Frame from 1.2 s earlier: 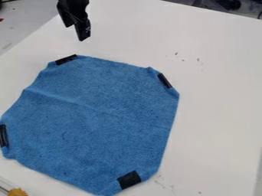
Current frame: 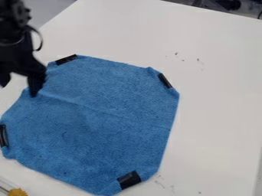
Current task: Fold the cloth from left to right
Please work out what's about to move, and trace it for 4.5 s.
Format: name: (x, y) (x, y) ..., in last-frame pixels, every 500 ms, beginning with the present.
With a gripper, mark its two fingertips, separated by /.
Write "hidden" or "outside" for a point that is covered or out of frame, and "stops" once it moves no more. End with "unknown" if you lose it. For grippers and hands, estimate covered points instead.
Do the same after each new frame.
blue cloth with taped corners: (93, 121) (93, 121) (93, 121) (92, 121) (87, 121) (86, 122) (97, 118) (100, 116) stops
black robot gripper: (3, 87)/(33, 97) (1, 114)/(21, 124) (0, 133)/(12, 140) (0, 137)/(6, 140) (0, 132)/(1, 133) (8, 110)/(9, 112) (48, 90)/(52, 90) (67, 92)/(71, 93) (70, 89)/(80, 89) (75, 83)/(97, 82)

